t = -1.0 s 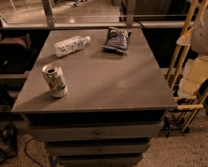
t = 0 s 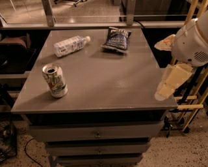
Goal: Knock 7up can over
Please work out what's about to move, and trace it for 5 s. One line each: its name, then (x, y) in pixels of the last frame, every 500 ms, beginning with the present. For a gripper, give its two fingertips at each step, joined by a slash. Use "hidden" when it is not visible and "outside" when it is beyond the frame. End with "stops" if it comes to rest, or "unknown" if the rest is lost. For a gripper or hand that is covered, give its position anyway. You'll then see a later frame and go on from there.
7up soda can: (55, 81) (55, 81) (55, 81) (55, 81) (55, 81) (55, 81) (55, 81) (55, 80) (55, 77) (55, 74) (58, 68)
robot gripper with yellow fingers: (155, 47)/(157, 98) (133, 51)/(137, 103) (126, 53)/(128, 103) (100, 58)/(98, 106) (82, 62)/(79, 109) (74, 62)/(69, 107) (67, 63)/(61, 106) (61, 64)/(55, 101) (56, 69)/(50, 90) (57, 67)/(51, 87) (59, 62)/(58, 81)

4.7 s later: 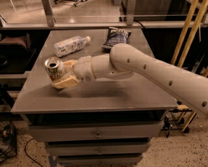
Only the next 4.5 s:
7up soda can: (56, 72) (59, 66) (59, 65) (57, 70) (50, 79) (55, 82) (55, 81) (53, 80) (54, 79) (56, 79)
robot gripper with yellow fingers: (58, 66)/(52, 85) (60, 61)/(60, 79) (61, 59)/(64, 78) (59, 62)/(64, 81) (54, 72)/(61, 87) (59, 73)/(67, 87) (59, 71)/(68, 84) (58, 70)/(66, 83) (53, 67)/(72, 86) (50, 63)/(79, 89)

